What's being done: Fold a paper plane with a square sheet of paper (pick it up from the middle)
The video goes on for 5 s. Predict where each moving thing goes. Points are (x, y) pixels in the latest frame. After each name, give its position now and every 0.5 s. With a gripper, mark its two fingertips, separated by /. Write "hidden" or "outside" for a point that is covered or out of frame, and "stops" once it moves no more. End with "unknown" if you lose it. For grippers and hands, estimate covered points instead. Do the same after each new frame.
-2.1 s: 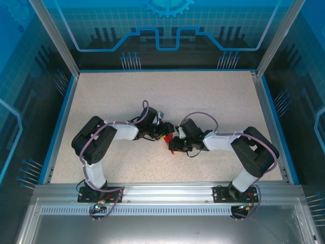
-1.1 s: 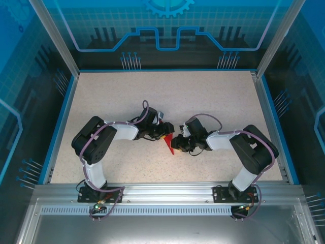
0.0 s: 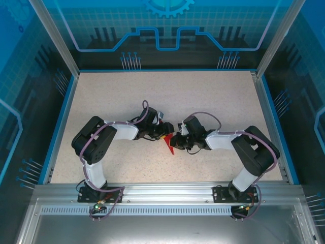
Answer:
robot's right gripper: (170, 145)/(170, 145) (170, 145)/(171, 146) (166, 144)/(166, 144) (168, 148)/(169, 148) (170, 148)/(171, 149) (170, 148)/(171, 148) (169, 149)/(170, 150) (172, 151)/(173, 152) (173, 152)/(174, 152) (177, 155)/(177, 156) (166, 141)/(168, 142)

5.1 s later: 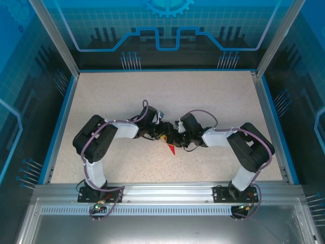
robot's left gripper: (168, 135)/(174, 132) (168, 135)/(174, 132) (168, 135)/(174, 132) (168, 135)/(174, 132) (168, 135)/(175, 131) (166, 131)/(172, 128) (164, 126)/(170, 123) (157, 122)/(163, 119) (167, 123)/(173, 121) (168, 131)/(174, 128) (168, 131)/(174, 129)
robot's right gripper: (166, 142)/(168, 142) (169, 145)/(170, 145) (173, 149)/(174, 149) (168, 141)/(170, 141) (169, 145)/(170, 145) (170, 145)/(170, 145) (171, 145)/(171, 145) (171, 146)/(171, 146) (170, 146)/(170, 146) (169, 144)/(170, 144) (169, 147)/(170, 147)

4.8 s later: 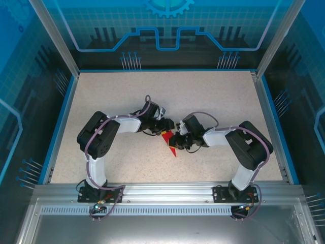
robot's left gripper: (168, 131)/(174, 128) (168, 131)/(174, 129) (168, 131)/(174, 129) (168, 131)/(173, 129) (168, 131)/(173, 129) (168, 131)/(173, 129) (168, 131)/(173, 128) (167, 124)/(173, 121) (168, 132)/(173, 129) (162, 127)/(168, 124) (159, 124)/(165, 122)
robot's right gripper: (168, 145)/(169, 145) (171, 148)/(173, 149) (168, 149)/(170, 150) (172, 154)/(174, 154) (174, 156)/(176, 156) (176, 155)/(178, 156) (170, 148)/(171, 148) stops

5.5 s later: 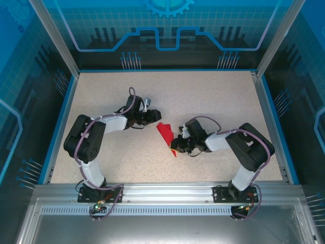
robot's left gripper: (155, 119)/(161, 117) (168, 129)/(173, 127) (161, 126)/(166, 123) (154, 122)/(160, 119) (156, 133)/(165, 130) (161, 133)/(171, 131) (158, 136)/(163, 135) (157, 138)/(158, 138) (153, 140)/(155, 140) stops
robot's right gripper: (170, 148)/(170, 148) (170, 148)/(170, 148) (170, 148)/(171, 148) (167, 147)/(169, 148) (180, 136)/(183, 137) (187, 142)/(191, 144) (180, 142)/(184, 144) (169, 143)/(174, 144) (165, 143)/(172, 144) (163, 144)/(169, 144) (162, 144)/(167, 144)

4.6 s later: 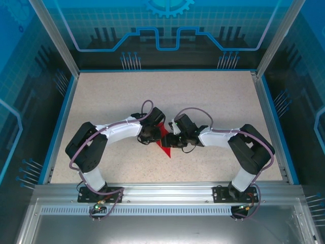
red paper plane: (162, 138) (162, 138) (165, 135) (167, 133) (168, 130) stops
robot's left gripper: (154, 140)/(155, 140) (154, 140)/(155, 140) (155, 139)/(157, 139) (151, 132)/(158, 130) (138, 135)/(145, 132) (139, 134)/(145, 131) (140, 134)/(147, 131) (141, 134)/(147, 131) (140, 134)/(147, 131) (136, 130)/(146, 126) (111, 127)/(128, 121)
robot's right gripper: (162, 144)/(168, 144) (162, 144)/(166, 144) (164, 145)/(167, 145) (170, 139)/(170, 139) (171, 136)/(172, 136) (171, 138)/(173, 137) (171, 137)/(174, 137) (171, 137)/(174, 137) (169, 127)/(178, 128) (199, 117)/(214, 120) (226, 123)/(245, 127)

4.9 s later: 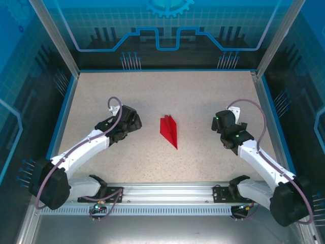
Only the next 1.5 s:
robot's left gripper: (117, 126)/(135, 120) (92, 127)/(109, 118) (99, 118)/(116, 114) (101, 116)/(118, 113)
robot's right gripper: (220, 121)/(239, 124) (221, 119)/(239, 120) (212, 116)/(229, 114) (211, 114)/(229, 112)

